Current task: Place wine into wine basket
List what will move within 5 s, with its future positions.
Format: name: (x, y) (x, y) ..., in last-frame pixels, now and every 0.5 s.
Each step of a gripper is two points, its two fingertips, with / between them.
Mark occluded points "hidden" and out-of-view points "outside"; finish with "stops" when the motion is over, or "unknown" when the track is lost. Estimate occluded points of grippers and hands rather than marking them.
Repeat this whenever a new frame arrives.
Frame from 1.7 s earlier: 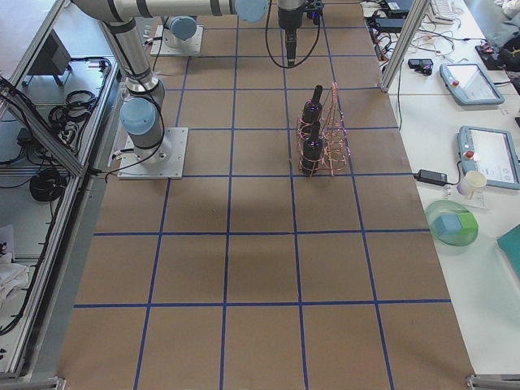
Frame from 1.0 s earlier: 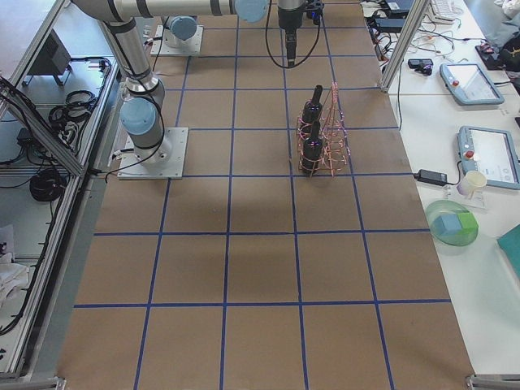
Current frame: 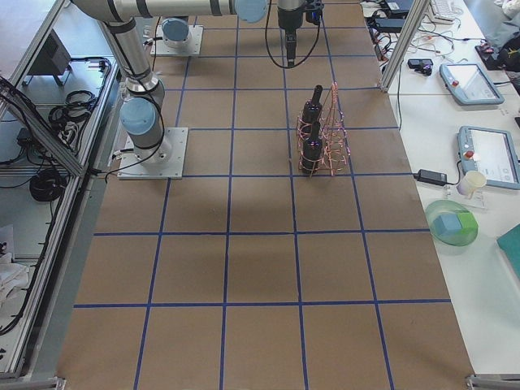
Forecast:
dark wine bottle: (311, 8) (303, 24) (294, 36) (286, 46) (285, 47) (283, 49) (282, 51) stops
robot's left gripper: outside outside (296, 13)/(297, 17) (291, 24)/(292, 27) (289, 26)/(291, 30) (288, 29)/(289, 33) (286, 31)/(287, 34) (285, 29)/(286, 36) (284, 16)/(287, 27) outside outside
robot's right gripper: (291, 51)/(291, 67) (291, 51)/(291, 67) (291, 51)/(291, 67) (291, 51)/(291, 67) (291, 51)/(291, 67) (291, 51)/(291, 67) (291, 51)/(291, 67) (291, 51)/(291, 67) (291, 51)/(291, 66) (292, 43)/(292, 59) (292, 24)/(289, 39)

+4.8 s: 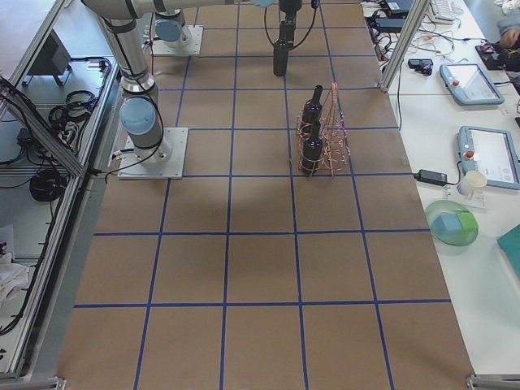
dark wine bottle: (280, 53) (280, 53) (280, 53) (280, 53) (280, 53) (280, 53) (281, 52) (282, 53) (281, 59) (280, 74) (292, 88)
robot's right gripper: (292, 33)/(291, 48) (289, 20)/(284, 34) (283, 17)/(277, 30) (284, 16)/(280, 29) (281, 24)/(279, 37) (281, 30)/(279, 38) (281, 31)/(281, 35) (281, 29)/(281, 34) (284, 34)/(284, 38) (283, 48)/(283, 54) (292, 71)/(292, 77)

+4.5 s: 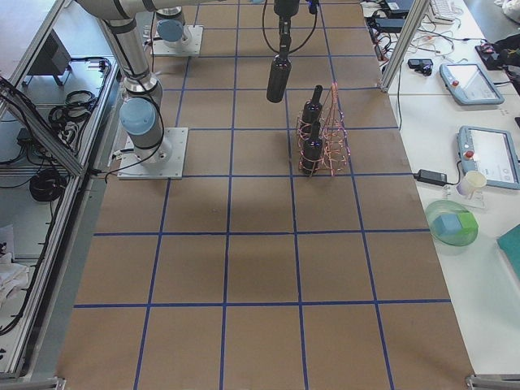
dark wine bottle: (279, 74) (292, 87) (304, 101) (315, 112) (317, 114) (316, 121) (313, 128) (312, 129) stops
robot's right gripper: (283, 47)/(283, 53) (291, 71)/(292, 77) (307, 79)/(309, 85) (318, 84)/(319, 90) (320, 85)/(321, 91) (320, 90)/(321, 96) (316, 101)/(318, 108) (313, 105)/(316, 112) (303, 79)/(310, 96) (285, 50)/(291, 67) (277, 40)/(280, 56)

